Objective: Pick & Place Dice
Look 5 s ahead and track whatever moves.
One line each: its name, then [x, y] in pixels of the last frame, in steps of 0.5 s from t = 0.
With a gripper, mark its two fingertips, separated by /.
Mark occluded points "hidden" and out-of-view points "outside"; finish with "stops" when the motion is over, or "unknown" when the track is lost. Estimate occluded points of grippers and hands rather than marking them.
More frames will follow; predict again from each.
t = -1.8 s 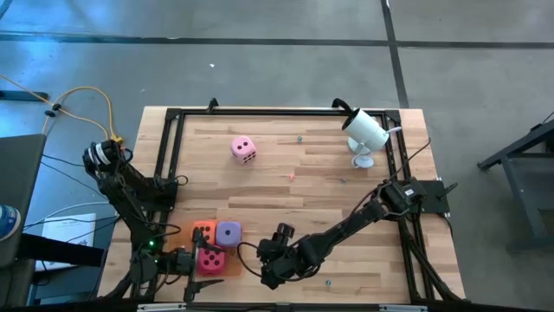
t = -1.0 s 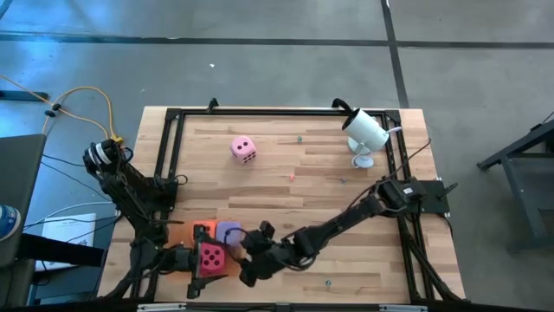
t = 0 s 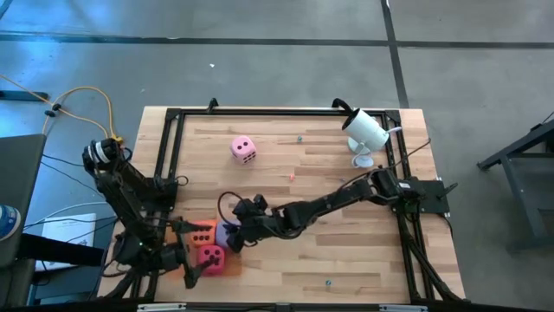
robot's left gripper: [212, 228]/[220, 259] [208, 224]/[218, 252] [198, 211]/[207, 242] [226, 165]/[244, 188] [261, 147]/[265, 171] [248, 129]/[248, 152] [240, 124]/[243, 144] [236, 129]/[248, 142] [236, 134]/[248, 149] stops
robot's right gripper: [223, 224]/[232, 213] [220, 220]/[228, 209] [229, 239]/[238, 225] [272, 276]/[282, 259] [286, 276]/[298, 260] [284, 264]/[295, 250] [281, 252]/[292, 240] stops

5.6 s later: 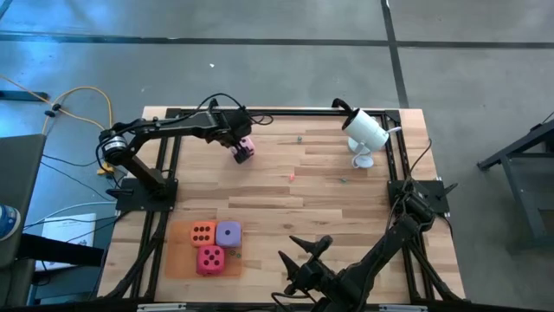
light pink die: [242, 147] [240, 142] [237, 136] [236, 134] [236, 136] [237, 137] [237, 137] [237, 137] [236, 138] [238, 148] [238, 148]
robot's left gripper: [235, 133]/[246, 149] [233, 129]/[244, 146] [229, 124]/[241, 139] [229, 127]/[241, 141] [228, 136]/[239, 150] [230, 139]/[240, 152] [230, 139]/[239, 152] [232, 142]/[238, 153] [232, 141]/[238, 151] [232, 141]/[233, 143] [233, 143]/[233, 144]

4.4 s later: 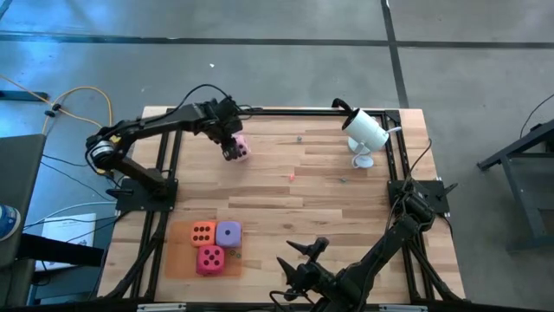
light pink die: [238, 148] [238, 148] [238, 149] [239, 160] [240, 168] stops
robot's left gripper: [233, 140]/[235, 144] [233, 143]/[234, 144] [233, 144]/[233, 144] [233, 144]/[233, 144] [234, 143]/[234, 145] [237, 145]/[238, 162] [242, 154]/[238, 173] stops

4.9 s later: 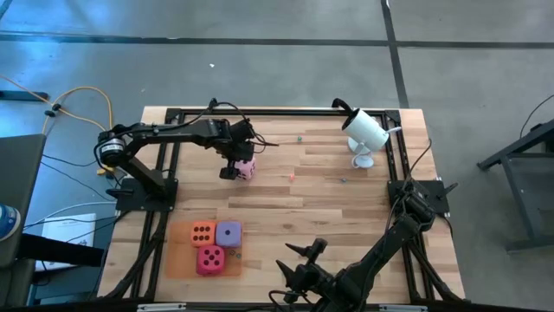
light pink die: [243, 167] [244, 165] [245, 163] [246, 160] [248, 164] [250, 168] [251, 171] [247, 173] [236, 179] [215, 203] [192, 241]
robot's left gripper: [245, 152]/[240, 171] [245, 149]/[240, 169] [245, 149]/[242, 168] [244, 153]/[244, 171] [244, 160]/[242, 178] [246, 166]/[243, 184] [245, 170]/[241, 187] [245, 167]/[240, 184] [241, 166]/[235, 184] [217, 188]/[209, 210] [195, 230]/[185, 255]

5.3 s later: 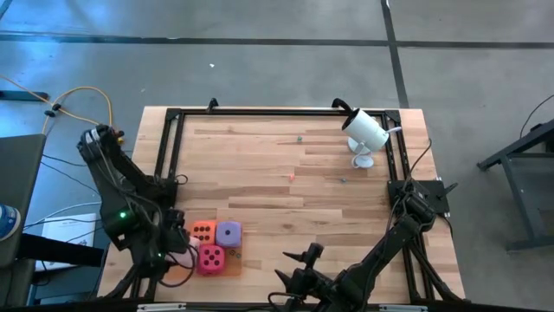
light pink die: [186, 250] [189, 251] [192, 252] [191, 256] [192, 255] [196, 253] [198, 253] [200, 252] [195, 249] [195, 250] [202, 253]
orange die: [203, 234] [205, 233] [208, 233] [208, 233] [208, 233] [208, 232] [207, 232] [206, 232] hidden hidden [188, 232]
robot's left gripper: [187, 237]/[179, 263] [191, 238]/[186, 262] [195, 238]/[190, 264] [195, 242]/[189, 269] [194, 242]/[190, 268] [199, 239]/[196, 265] [204, 236]/[202, 262] [204, 237]/[201, 264] [207, 229]/[204, 255] [200, 236]/[196, 263] [212, 239]/[206, 266]
robot's right gripper: [275, 268]/[283, 252] [274, 267]/[282, 251] [274, 266]/[281, 251] [255, 253]/[264, 238] [216, 264]/[218, 246] [209, 259]/[210, 242] [205, 257]/[204, 241] [208, 258]/[207, 243] [215, 259]/[214, 244] [207, 255]/[208, 238] [200, 253]/[200, 235]

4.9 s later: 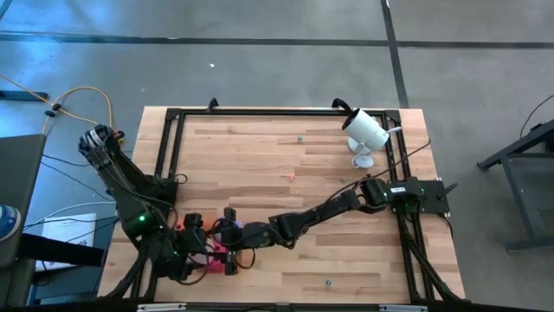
light pink die: [201, 254] [206, 251] [209, 248] [208, 247] [204, 246] [205, 245] [204, 244] [204, 243] [204, 243] [204, 239] [203, 229]
magenta die: [214, 257] [211, 258] [209, 259] [207, 260] [201, 262] stops
robot's left gripper: [210, 239]/[204, 266] [222, 232]/[218, 259] [218, 227]/[214, 254] [218, 223]/[215, 250] [217, 220]/[214, 247] [213, 216]/[209, 243] [212, 215]/[207, 242] [211, 217]/[206, 244] [203, 240]/[195, 268] [202, 235]/[195, 262] [194, 224]/[193, 250]
robot's right gripper: [201, 252]/[202, 234] [202, 252]/[201, 235] [203, 247]/[204, 232] [204, 246]/[205, 232] [209, 249]/[210, 234] [207, 247]/[208, 232] [205, 244]/[205, 227] [209, 246]/[209, 229] [238, 259]/[242, 243] [247, 273]/[251, 255] [247, 272]/[251, 255]

